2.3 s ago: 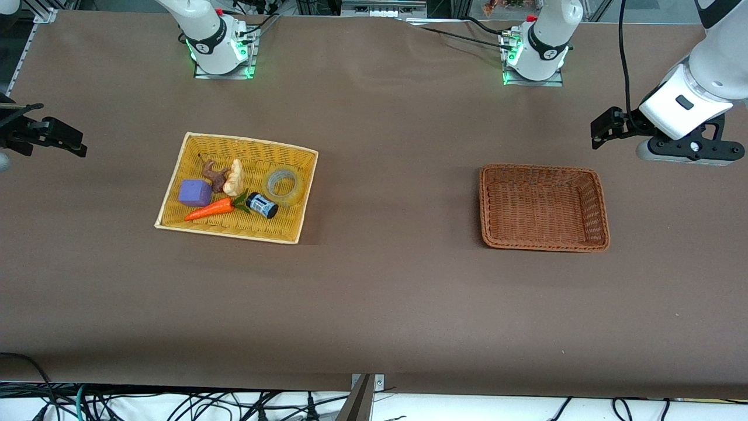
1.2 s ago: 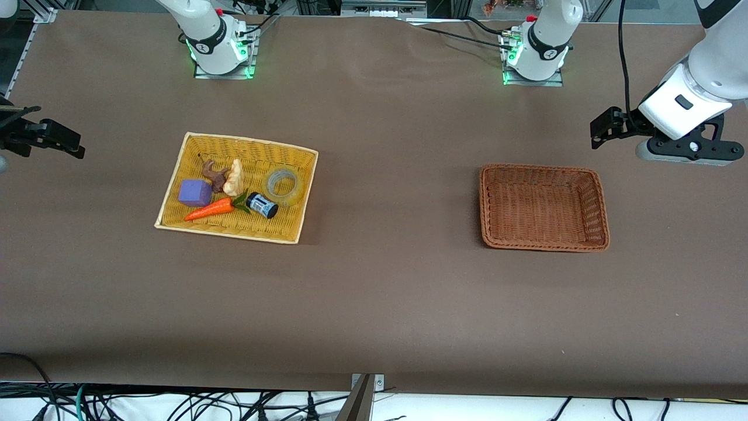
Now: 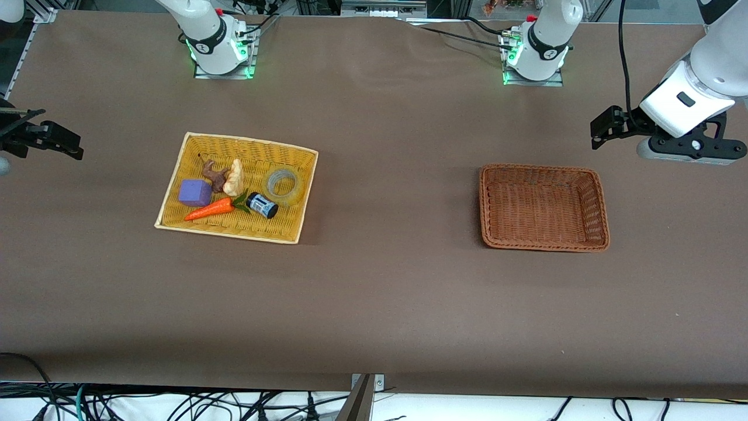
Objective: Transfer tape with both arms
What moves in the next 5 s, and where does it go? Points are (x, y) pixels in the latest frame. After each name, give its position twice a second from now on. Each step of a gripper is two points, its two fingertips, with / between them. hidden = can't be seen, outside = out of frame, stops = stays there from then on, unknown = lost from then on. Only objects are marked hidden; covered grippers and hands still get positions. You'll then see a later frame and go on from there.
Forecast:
yellow tape roll: (282, 184) (282, 184) (282, 184) (282, 184) (282, 184) (282, 184) (282, 184) (309, 180) (336, 177) (363, 180) (388, 187)
robot's right gripper: (28, 153)/(79, 155) (88, 185)/(130, 188) (201, 207)/(236, 214) (238, 193)/(268, 202) (252, 176)/(281, 185) (253, 173)/(280, 182) (261, 180)/(274, 183) (263, 185)/(270, 187) (299, 173)/(307, 175) (362, 170)/(369, 172) (368, 183)/(374, 185)

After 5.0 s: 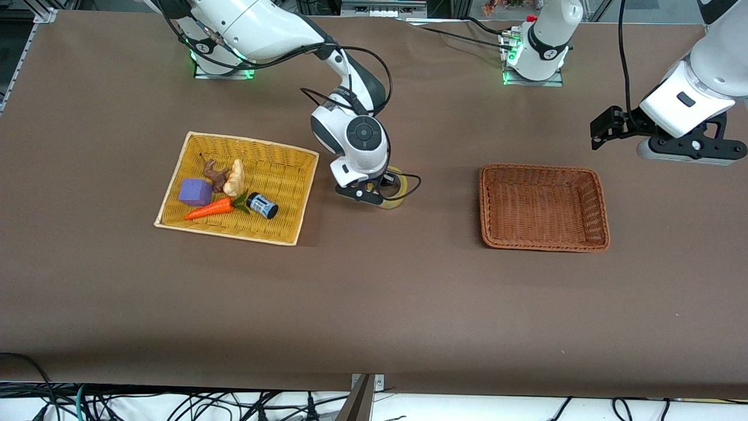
yellow tape roll: (388, 187) (386, 188) (386, 188) (386, 188) (386, 188) (386, 188) (386, 188) (396, 189) (445, 191) (502, 196) (520, 202)
robot's left gripper: (594, 146)/(641, 151) (592, 147)/(640, 152) (566, 150)/(610, 157) (484, 153)/(525, 160) (397, 159)/(430, 165) (392, 179)/(421, 188) (390, 185)/(413, 193) (400, 192)/(406, 194) (461, 193)/(468, 195) (542, 204)/(550, 206) (548, 210)/(556, 214)
robot's right gripper: (368, 183)/(375, 184) (361, 185)/(380, 190) (323, 202)/(358, 204) (199, 220)/(240, 220) (98, 208)/(141, 211) (51, 169)/(94, 178) (10, 143)/(56, 146) (17, 147)/(62, 149) (16, 150)/(61, 153) (16, 151)/(61, 155) (22, 151)/(66, 157)

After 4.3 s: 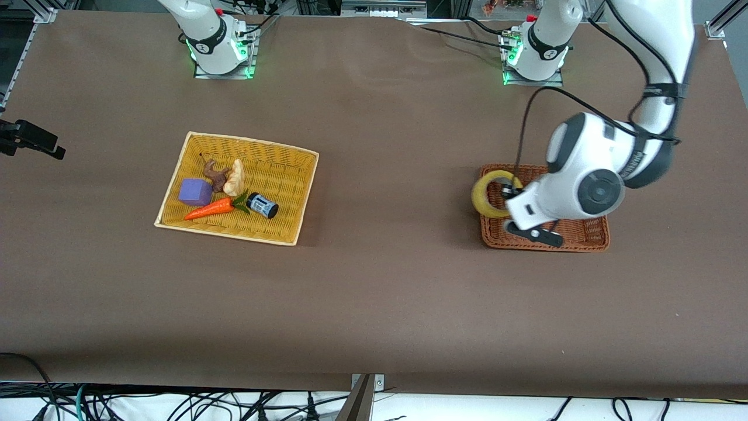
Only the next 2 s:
yellow tape roll: (496, 194) (513, 200) (531, 205) (537, 207) (538, 207)
robot's left gripper: (510, 198)/(518, 200) (553, 211)/(560, 213) (549, 210)/(571, 218) (569, 188)/(608, 201) (619, 153)/(669, 160)

